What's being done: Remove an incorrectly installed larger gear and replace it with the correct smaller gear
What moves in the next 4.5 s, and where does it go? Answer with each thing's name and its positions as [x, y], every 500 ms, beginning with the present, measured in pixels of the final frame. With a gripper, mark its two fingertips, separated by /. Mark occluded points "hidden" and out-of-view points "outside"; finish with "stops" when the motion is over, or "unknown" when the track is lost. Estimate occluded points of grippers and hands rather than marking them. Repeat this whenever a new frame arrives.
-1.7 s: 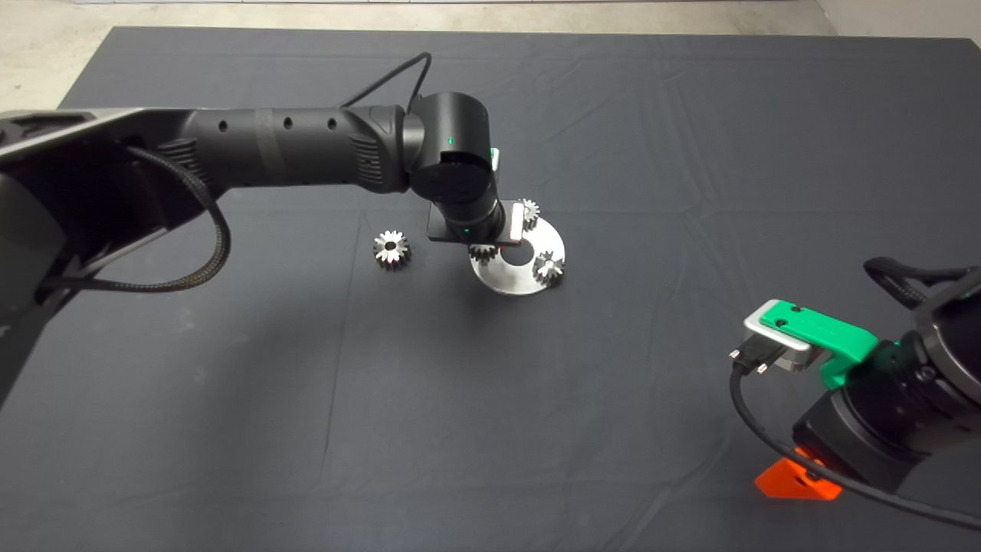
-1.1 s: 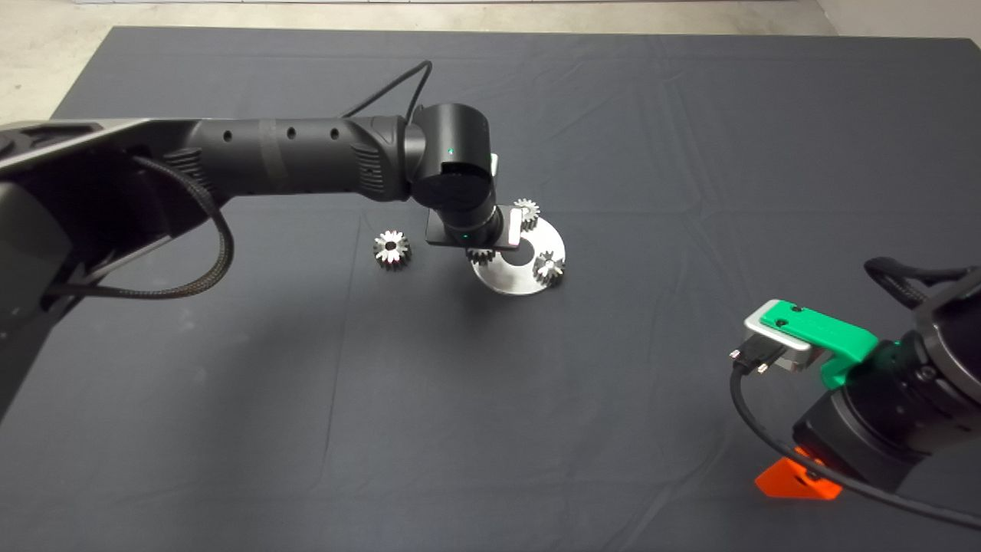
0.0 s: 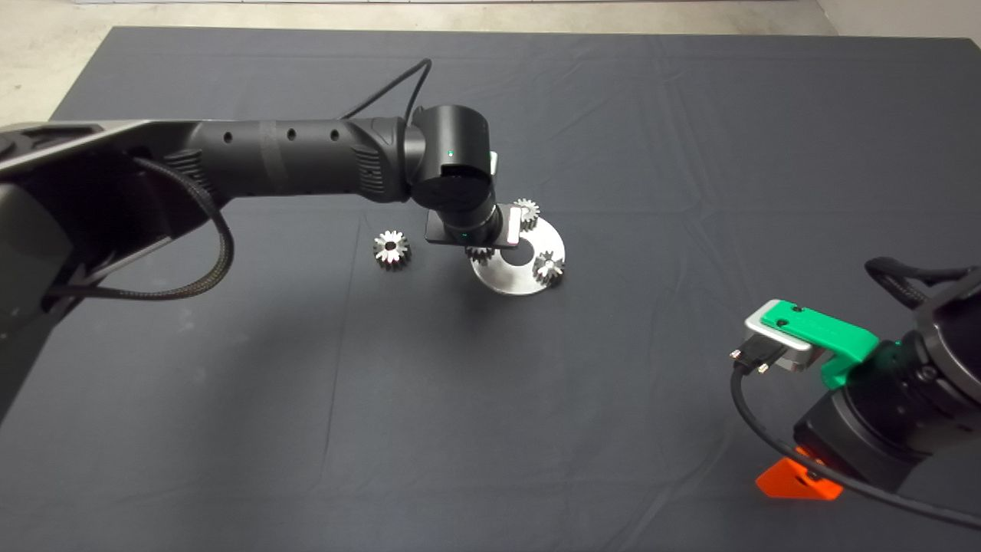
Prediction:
robot's right gripper: [776, 486]/[838, 422] [776, 486]/[838, 422] [776, 486]/[838, 422] [776, 486]/[838, 422] [781, 484]/[844, 423] [783, 484]/[847, 423] [780, 473]/[846, 416] [765, 419]/[829, 373] stops

